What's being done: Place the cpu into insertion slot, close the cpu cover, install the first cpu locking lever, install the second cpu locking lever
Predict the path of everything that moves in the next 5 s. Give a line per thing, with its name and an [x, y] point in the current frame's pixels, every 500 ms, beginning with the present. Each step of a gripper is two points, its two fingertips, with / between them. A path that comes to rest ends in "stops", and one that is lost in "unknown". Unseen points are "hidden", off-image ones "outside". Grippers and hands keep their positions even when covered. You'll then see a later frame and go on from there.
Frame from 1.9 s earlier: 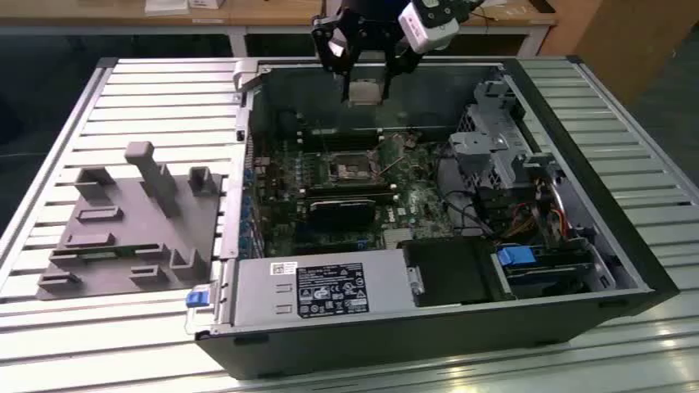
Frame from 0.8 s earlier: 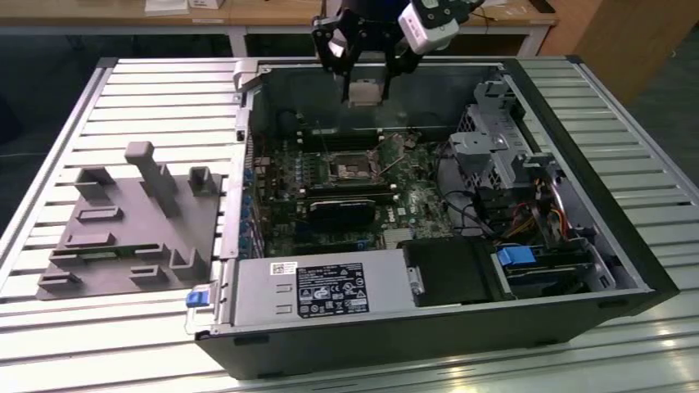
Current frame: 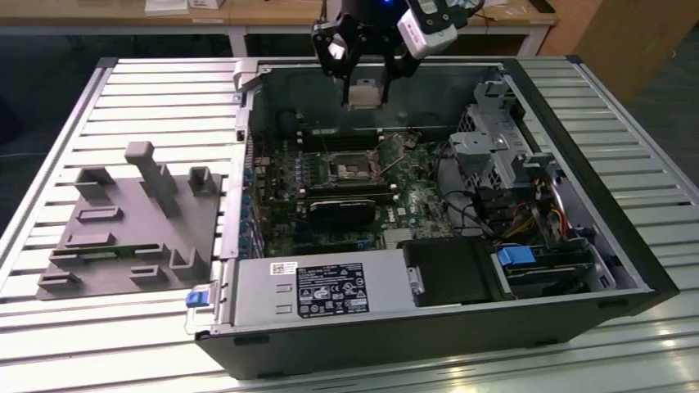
silver square CPU: [365, 97] [364, 99] [364, 100] [364, 102] [364, 104] [364, 106] [364, 108] [364, 111] [364, 114] [364, 117] [364, 121]
gripper: [381, 99]/[349, 99] [381, 101]/[349, 100] [381, 102]/[348, 102] [380, 104]/[348, 104] [380, 106]/[348, 106] [380, 108]/[348, 107] [380, 109]/[348, 109] [379, 111]/[348, 111] [380, 114]/[349, 114] [381, 117]/[351, 117] [382, 121]/[351, 122]

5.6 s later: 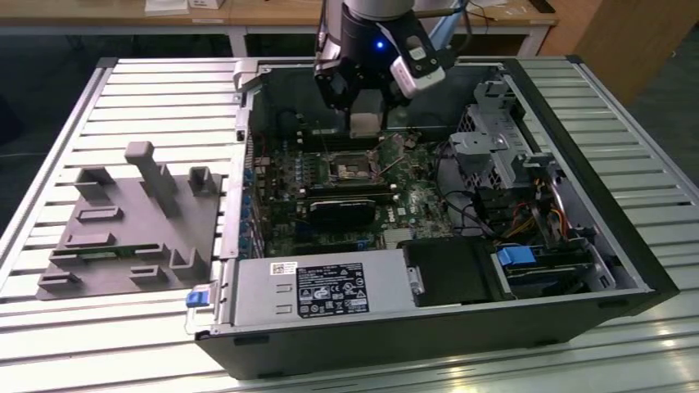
gripper: [381, 125]/[350, 126] [380, 129]/[350, 130] [379, 133]/[349, 134] [379, 135]/[349, 135] [380, 136]/[350, 135] [380, 138]/[351, 135] [381, 139]/[352, 134] [381, 141]/[353, 134] stops

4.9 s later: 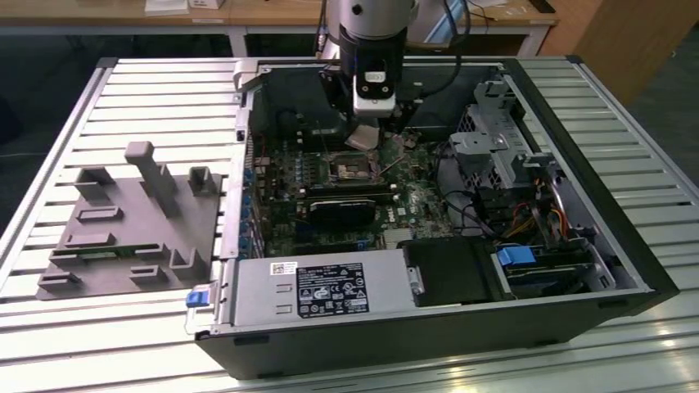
gripper: [382, 145]/[356, 133] [382, 146]/[357, 133] [382, 147]/[359, 133] [381, 149]/[360, 133] [381, 150]/[361, 134] [380, 152]/[363, 134] [379, 153]/[364, 134] [378, 154]/[365, 135] stops

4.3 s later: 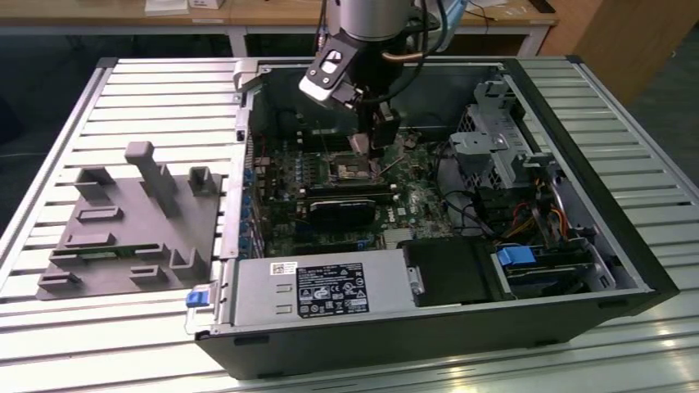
silver square CPU: [365, 143] [365, 143] [365, 144] [365, 145] [364, 147] [363, 149] [362, 152] [362, 154] stops
gripper: [376, 156]/[367, 136] [375, 157]/[369, 136] [373, 158]/[369, 137] [372, 160]/[369, 139] [370, 161]/[367, 140] [369, 163]/[366, 142] [368, 166]/[365, 145] [368, 168]/[364, 147] stops

